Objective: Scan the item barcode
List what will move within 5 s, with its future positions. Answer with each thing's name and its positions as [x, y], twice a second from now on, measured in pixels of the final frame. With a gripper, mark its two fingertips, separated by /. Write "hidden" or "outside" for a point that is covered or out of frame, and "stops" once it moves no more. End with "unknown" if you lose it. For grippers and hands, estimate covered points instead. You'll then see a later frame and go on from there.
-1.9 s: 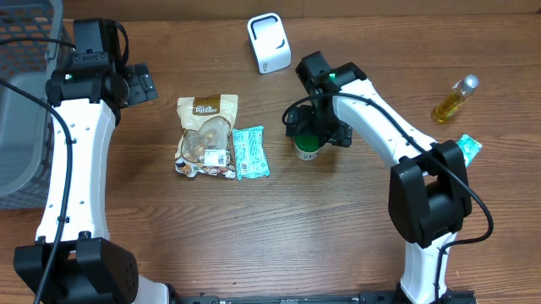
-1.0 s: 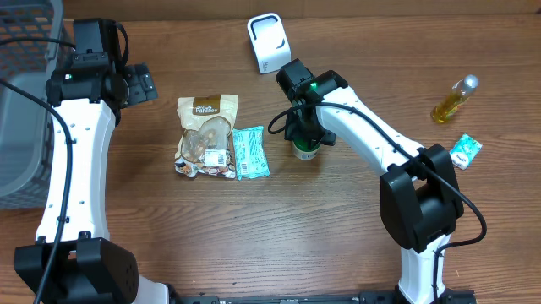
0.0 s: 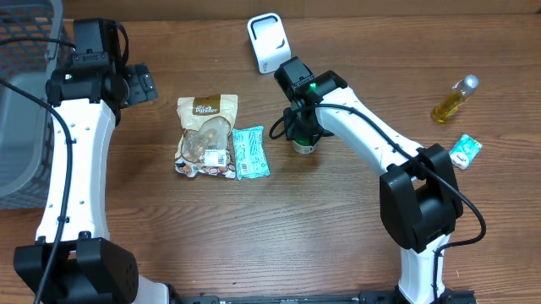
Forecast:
robot's right gripper: [296, 133]/[319, 131] [290, 133]/[319, 130] [284, 108]/[324, 106] [285, 109]/[323, 107] [292, 139]/[328, 139] [290, 135]/[325, 135] [291, 132]/[323, 131] [290, 130]/[318, 128] [293, 137]/[319, 134] [293, 135]/[318, 132] [298, 140]/[324, 143]

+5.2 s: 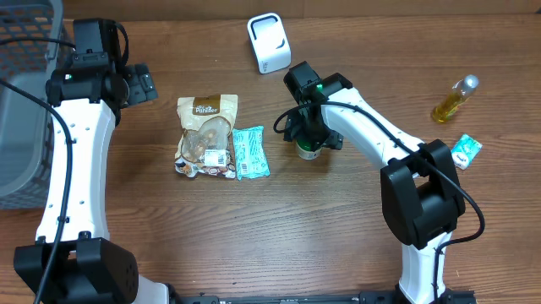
white jar with green lid: [309, 143] [309, 143] [309, 143] [309, 143] [309, 143] [312, 144] [312, 149] [299, 164] [290, 172] [278, 171] [267, 166]
robot's right gripper: [294, 139]/[328, 144] [294, 137]/[326, 142] [295, 138]/[326, 143] [296, 142]/[326, 146] [298, 144]/[328, 148] [300, 143]/[323, 146] [303, 141]/[326, 145] [283, 164]/[310, 173] [276, 168]/[302, 180] [264, 165]/[288, 182] [254, 159]/[275, 179]

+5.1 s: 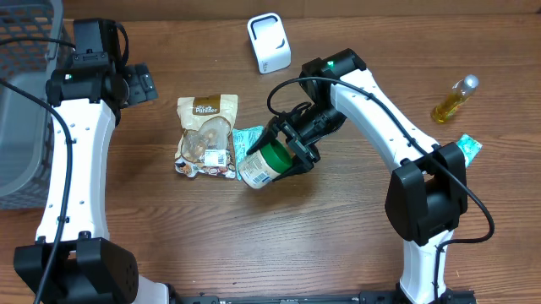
white jar with green lid: [265, 165] [270, 157] [281, 109] [270, 38] [260, 25] [255, 17] [262, 18] [289, 29] [342, 50] [387, 106] [409, 143]
robot's right gripper: [252, 157]/[272, 178] [257, 152]/[279, 167] [269, 101]/[289, 110] [257, 38]/[279, 43] [246, 23]/[269, 25] [251, 18]/[273, 18] [254, 23]/[276, 23] [263, 19]/[285, 19] [302, 26]/[327, 28] [382, 116]/[406, 122] [396, 143]/[429, 155]

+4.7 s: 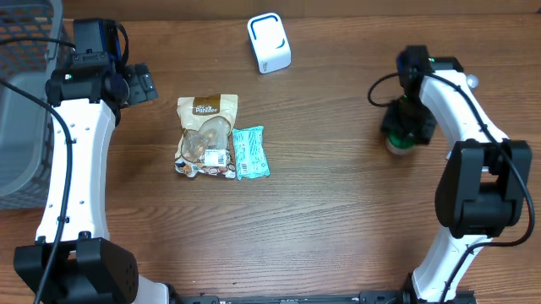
white jar with green lid: [402, 138] [414, 146] [415, 145] [415, 145] [430, 150] [438, 152] stops
robot's right gripper: [391, 137]/[415, 144] [393, 145]/[432, 158] [388, 117]/[418, 126] [349, 126]/[358, 128] [397, 143]/[407, 145] [394, 138]/[404, 142] [290, 120]/[297, 121] [219, 128]/[219, 128] [243, 130]/[243, 130] [257, 130]/[257, 130] [247, 133]/[247, 133]

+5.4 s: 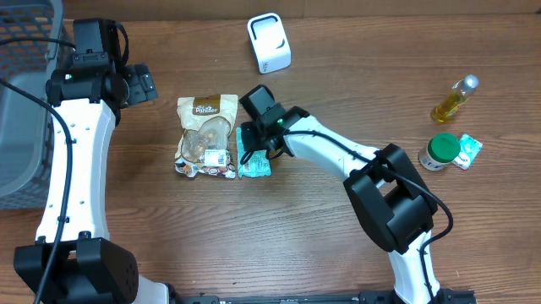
teal packet with barcode: [253, 152] [270, 144] stops
robot's left gripper: [96, 102]/[142, 87] [96, 102]/[142, 87] [96, 102]/[142, 87] [156, 101]/[173, 94] [231, 132]/[231, 132] [253, 144]/[253, 144] [255, 150]/[255, 150] [255, 150]/[255, 150] [255, 150]/[255, 150] [255, 150]/[255, 150] [249, 145]/[249, 145]
robot's right gripper: [256, 140]/[256, 140] [287, 132]/[288, 132] [283, 124]/[304, 126] [292, 121]/[328, 128] [299, 118]/[332, 126] [292, 129]/[321, 136] [288, 130]/[311, 138] [271, 131]/[285, 137] [274, 135]/[281, 139] stops

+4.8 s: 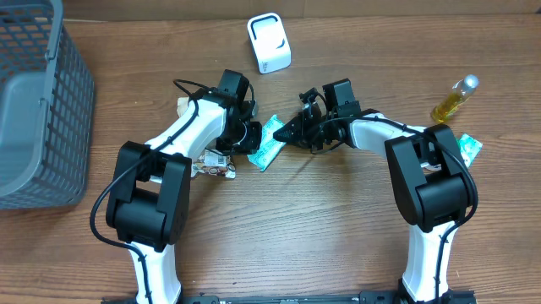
teal packet with barcode: [270, 143] [275, 144] [281, 145] [285, 143] [287, 120] [286, 91] hidden [259, 26] [272, 17] [269, 21] [266, 24]
robot's left gripper: [253, 150]/[253, 150] [234, 128]/[235, 128] [158, 99]/[164, 97] [110, 110]/[152, 94] stops
robot's right gripper: [277, 138]/[278, 138] [283, 140]/[283, 140] [293, 138]/[294, 138] [296, 137]/[296, 137] [301, 128]/[302, 128] [292, 47]/[293, 47] [257, 36]/[258, 35] [256, 26]/[256, 26] [276, 17]/[277, 17] [276, 17]/[276, 16] [272, 33]/[272, 32]

